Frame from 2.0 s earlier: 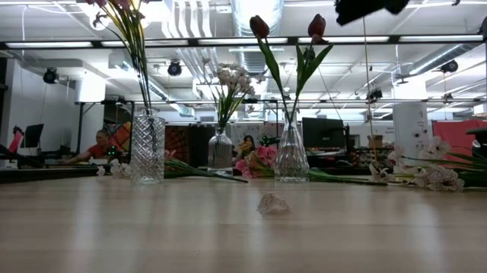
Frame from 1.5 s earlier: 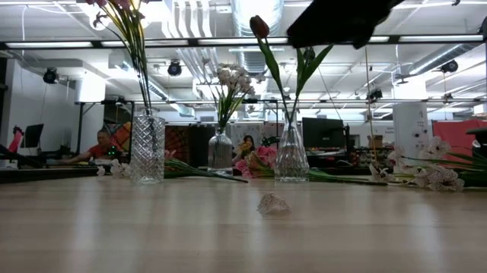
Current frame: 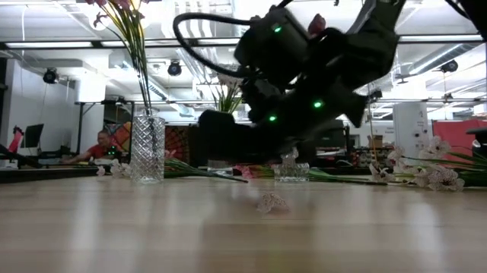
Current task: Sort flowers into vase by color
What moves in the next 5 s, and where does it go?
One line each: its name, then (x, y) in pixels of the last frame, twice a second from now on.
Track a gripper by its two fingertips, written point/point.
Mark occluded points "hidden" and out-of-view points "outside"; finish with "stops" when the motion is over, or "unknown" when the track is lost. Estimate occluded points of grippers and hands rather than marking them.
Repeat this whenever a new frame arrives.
pink flower bunch: (185, 166) (185, 166) (185, 166) (185, 166) (185, 166) (186, 166) (188, 165) (193, 165) (199, 166) stops
white flower bunch: (156, 171) (156, 171) (156, 171) (156, 171) (156, 171) (157, 171) (158, 171) (161, 172) (165, 172) stops
robot's right gripper: (230, 162)/(237, 162) (211, 148)/(219, 149) (224, 155)/(228, 156) (226, 169)/(230, 170) (225, 178)/(229, 178) (221, 175)/(225, 176) (231, 178)/(231, 178) (239, 183)/(239, 183) (255, 174)/(255, 174) (251, 144)/(253, 144) (218, 161)/(235, 161)

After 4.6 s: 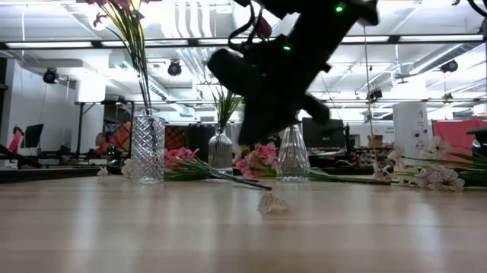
pink flower bunch: (200, 166) (200, 166) (198, 166) (195, 164) (191, 154) (190, 142) hidden hidden hidden hidden hidden
white flower bunch: (166, 172) (166, 172) (164, 172) (162, 172) (163, 173) (167, 174) (177, 174) (186, 174) (192, 174) stops
robot's right gripper: (241, 144)/(247, 145) (219, 168)/(236, 167) (224, 190)/(236, 189) (232, 185)/(233, 185) (225, 165)/(225, 165) (232, 134)/(232, 134) (238, 79)/(239, 79) (237, 28)/(237, 28) outside outside outside

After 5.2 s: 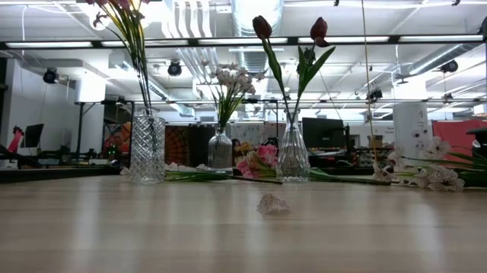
pink flower bunch: hidden hidden hidden hidden hidden hidden hidden (183, 8) (175, 10) (166, 12) (161, 13)
robot's left gripper: outside outside outside outside outside outside outside outside outside (180, 1)/(180, 1) (175, 4)/(175, 4)

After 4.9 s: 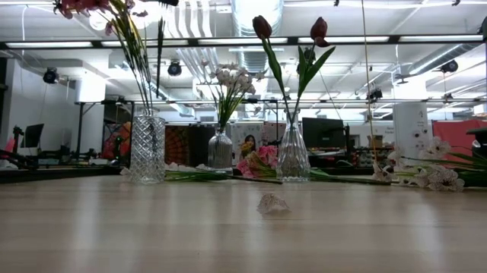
pink flower bunch: (162, 12) (158, 15) (156, 18) (158, 20) stops
robot's left gripper: (177, 2)/(177, 2) (173, 8)/(173, 8) (170, 13)/(170, 13) (171, 15)/(171, 15) (171, 16)/(171, 16) (170, 18)/(170, 18) (169, 20)/(169, 20) (168, 20)/(169, 19) (167, 20)/(172, 18) (167, 19)/(174, 16) (167, 20)/(177, 15)

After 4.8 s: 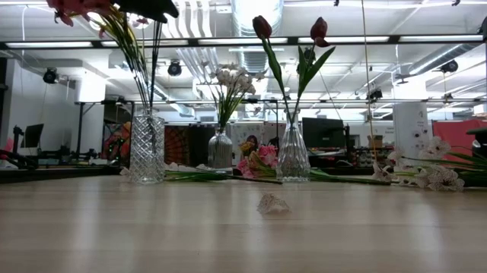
pink flower bunch: (160, 22) (162, 22) (186, 69) (216, 127) (257, 152) (309, 170) (320, 174) stops
robot's left gripper: (167, 20)/(176, 15) (166, 21)/(178, 14) (166, 22)/(179, 14) (167, 24)/(180, 17) (172, 22)/(181, 16) (175, 6)/outside outside outside outside (251, 71)/(255, 76) (226, 42)/(226, 43)
robot's right gripper: outside outside outside outside/(227, 1) outside/(236, 5) (253, 9)/(257, 18) (282, 96)/(280, 96) (318, 69)/(311, 75) outside/(341, 19) outside/(343, 18) (351, 36)/(337, 48)

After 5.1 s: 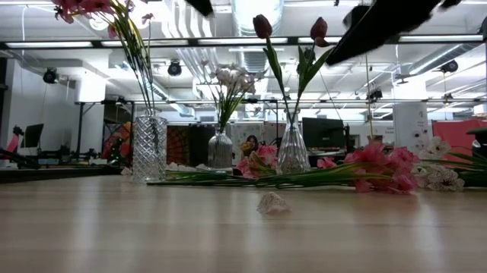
pink flower bunch: (320, 174) (320, 174) (320, 174) (325, 165) (316, 130) (289, 73) (263, 17) (209, 9) (236, 8) (199, 8) (190, 9)
robot's left gripper: (211, 17)/(209, 12) outside outside outside outside outside outside outside outside stops
robot's right gripper: (338, 59)/(327, 68) (293, 162)/(294, 154) (291, 194)/(291, 187) (295, 184)/(294, 183) (317, 122)/(317, 122) (302, 36)/(302, 36) (282, 14)/(281, 12) outside outside outside outside

